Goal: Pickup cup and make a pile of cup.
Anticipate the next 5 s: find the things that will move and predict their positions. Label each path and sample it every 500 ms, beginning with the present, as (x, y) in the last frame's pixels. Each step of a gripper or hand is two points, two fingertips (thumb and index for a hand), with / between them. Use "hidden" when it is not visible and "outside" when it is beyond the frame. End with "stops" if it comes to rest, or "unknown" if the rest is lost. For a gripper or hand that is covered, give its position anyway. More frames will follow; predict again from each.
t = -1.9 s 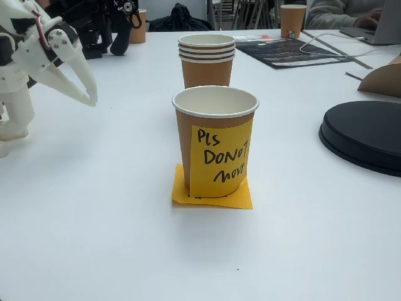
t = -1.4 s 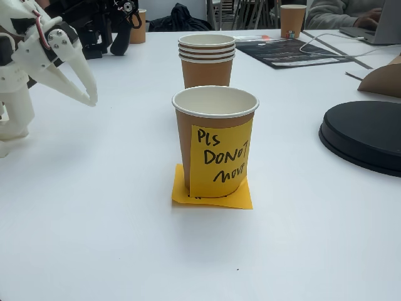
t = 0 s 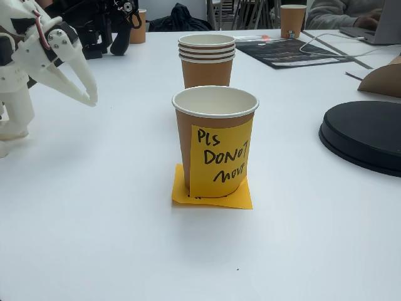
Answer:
human hand on the left: outside outside outside (128, 19)/(138, 24) (130, 6)/(141, 10) (132, 0)/(144, 1) outside (133, 0)/(145, 7) (136, 0)/(148, 4) (138, 0)/(150, 4) (136, 0)/(148, 8)
gripper: (94, 112)/(94, 112) (94, 112)/(94, 112) (94, 112)/(94, 112) (94, 112)/(94, 112) (92, 114)/(92, 114) (117, 74)/(117, 74) (145, 32)/(145, 31) (143, 51)/(158, 40) (152, 56)/(169, 44) (161, 55)/(177, 43) (151, 71)/(168, 58)

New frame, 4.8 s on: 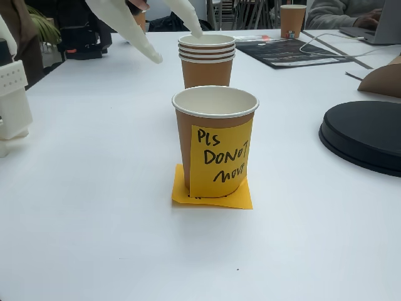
human hand on the left: (137, 0)/(149, 8) (135, 0)/(147, 9) (138, 2)/(151, 11) (142, 0)/(154, 8) (138, 2)/(150, 11) (136, 4)/(148, 14) (138, 7)/(151, 17) (142, 10)/(155, 20) (143, 13)/(156, 23) stops
gripper: (159, 68)/(175, 55) (150, 72)/(167, 59) (152, 87)/(170, 73) (176, 80)/(192, 66) (173, 82)/(191, 68) (154, 89)/(173, 75) (154, 107)/(172, 91) (172, 117)/(188, 100) (169, 133)/(185, 115) (169, 134)/(185, 116) (169, 134)/(183, 119)

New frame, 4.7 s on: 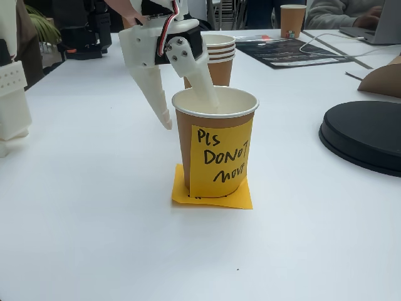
paper cup with yellow note: (215, 141) (215, 141) (203, 139) (215, 95) (227, 51) (244, 15) hidden hidden hidden hidden hidden
gripper: (169, 134)/(185, 116) (168, 134)/(175, 127) (168, 132)/(168, 132) (177, 115)/(177, 115) (194, 56)/(194, 56) (209, 13)/(209, 13) outside outside outside outside outside

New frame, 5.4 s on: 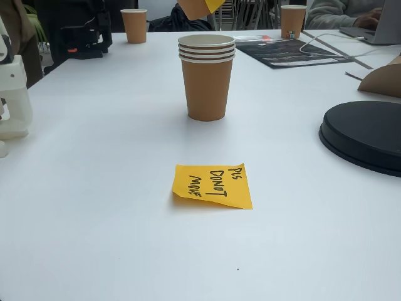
paper cup with yellow note: (198, 2) (200, 5) (202, 6) (200, 8) (197, 13) (195, 19) (199, 40) (203, 57) stops
gripper: outside outside outside outside (169, 2)/(169, 2) (169, 8)/(169, 8) (171, 19)/(169, 18) (170, 19)/(159, 10) (166, 22)/(159, 12) (154, 21)/(155, 11) (150, 24)/(152, 13)

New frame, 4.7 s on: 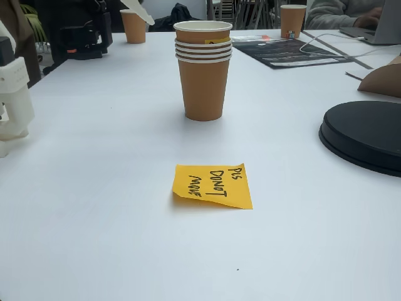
human hand on the left: outside outside outside outside outside (134, 1)/(145, 3) (133, 4)/(144, 8) (132, 6)/(144, 13) (133, 10)/(144, 17) (131, 15)/(142, 21) (129, 16)/(140, 22)
gripper: (151, 23)/(154, 12) (154, 22)/(156, 15) (158, 8)/(158, 8) (150, 19)/(150, 19) (139, 49)/(139, 49) (129, 67)/(129, 67) (126, 75)/(126, 75) (125, 85)/(125, 85) (124, 92)/(124, 92) (119, 102)/(119, 102) (111, 104)/(111, 104)

